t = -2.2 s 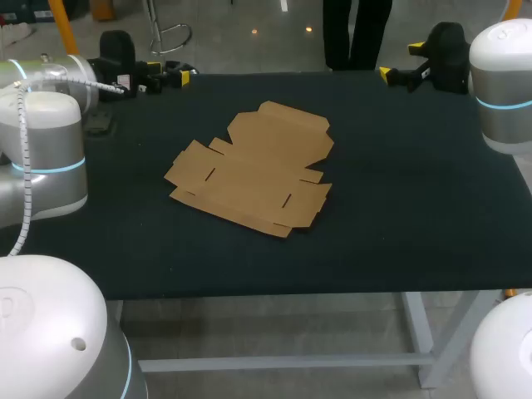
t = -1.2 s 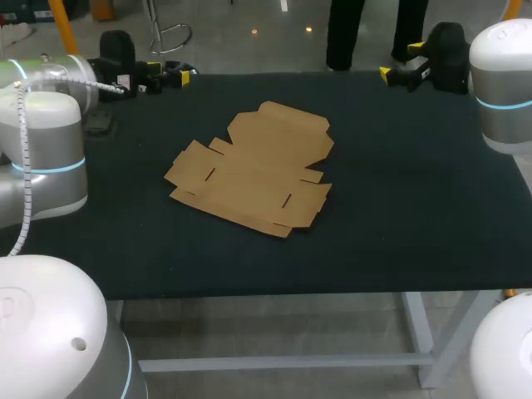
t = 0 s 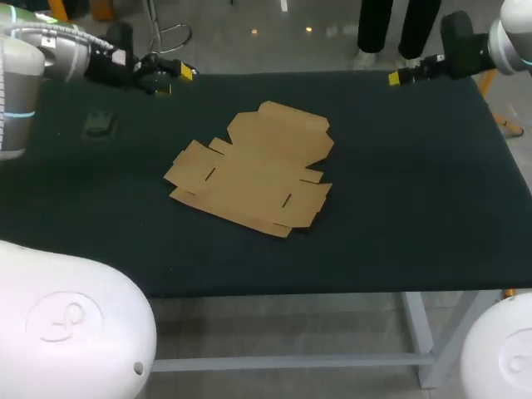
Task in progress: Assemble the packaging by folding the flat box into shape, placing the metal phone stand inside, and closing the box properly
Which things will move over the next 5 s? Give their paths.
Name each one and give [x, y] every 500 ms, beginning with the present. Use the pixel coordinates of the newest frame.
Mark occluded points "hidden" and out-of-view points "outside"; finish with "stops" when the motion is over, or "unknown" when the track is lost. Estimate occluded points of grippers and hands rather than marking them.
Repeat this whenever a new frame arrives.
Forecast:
robot's left gripper: [174, 81] [178, 97] [180, 94] [183, 103] [181, 111] [173, 114] [172, 117] [172, 121] [173, 127] [171, 133] [170, 134]
robot's right gripper: [408, 78] [411, 96] [412, 96] [407, 108] [406, 125] [385, 142] [366, 165] [364, 168] [348, 190] [332, 203] [327, 199]

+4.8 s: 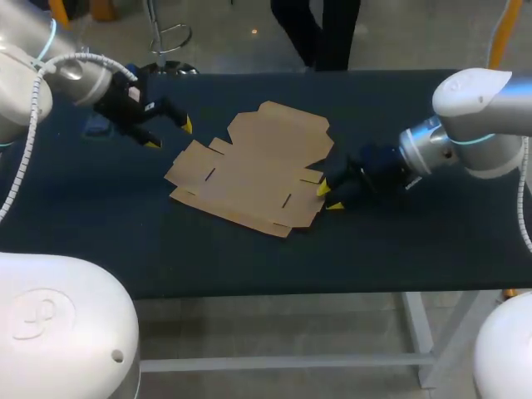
flat brown cardboard box: [254, 172] [254, 175] [254, 182] [255, 186] [256, 187] [256, 187] [255, 188] [254, 191] stops
robot's right gripper: [328, 200] [324, 196] [330, 198] [333, 195] [335, 193] [336, 199] [331, 200] [338, 198] [337, 198] [336, 198] [348, 187]

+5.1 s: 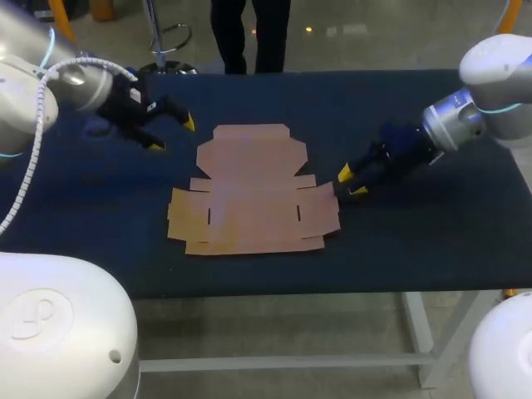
robot's left gripper: [173, 134] [167, 141] [158, 149] [158, 157] [159, 156] [160, 158] [167, 166] [171, 171] [171, 173] [174, 173] [176, 176]
robot's right gripper: [351, 184] [368, 161] [372, 145] [358, 148] [356, 149] [356, 149] [341, 155] [332, 163] [334, 169] [332, 171] [327, 173]

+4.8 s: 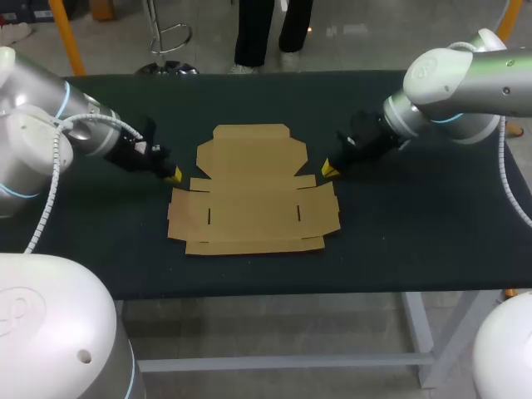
robot's left gripper: [175, 176] [176, 177] [177, 178] [179, 178] [186, 179] [190, 179] [193, 181] [197, 178] [203, 179] [209, 179] [212, 179]
robot's right gripper: [329, 172] [323, 176] [320, 178] [319, 178] [319, 178] [317, 176] [312, 174] [306, 173] [303, 173] [301, 172] [297, 172]

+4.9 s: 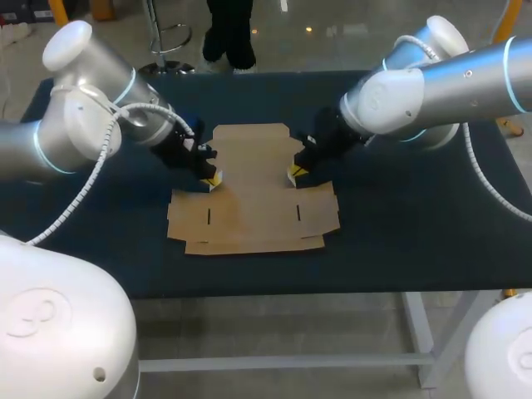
robot's left gripper: [212, 179] [214, 179] [217, 181] [219, 181] [214, 175] [205, 172] [193, 167] [186, 183] [184, 204] [182, 226] [177, 240]
robot's right gripper: [298, 171] [293, 174] [290, 178] [290, 178] [301, 172] [312, 169] [327, 163] [339, 177] [351, 195] [355, 217] [355, 230]

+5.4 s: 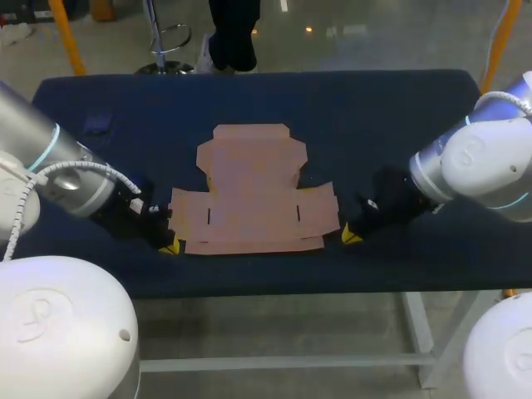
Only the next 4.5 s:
robot's left gripper: [172, 247] [170, 250] [170, 250] [169, 251] [171, 254] [177, 256] [181, 253] [172, 253] [177, 247] [182, 243]
robot's right gripper: [350, 238] [339, 241] [331, 245] [327, 243] [328, 243] [327, 243] [327, 242] stops

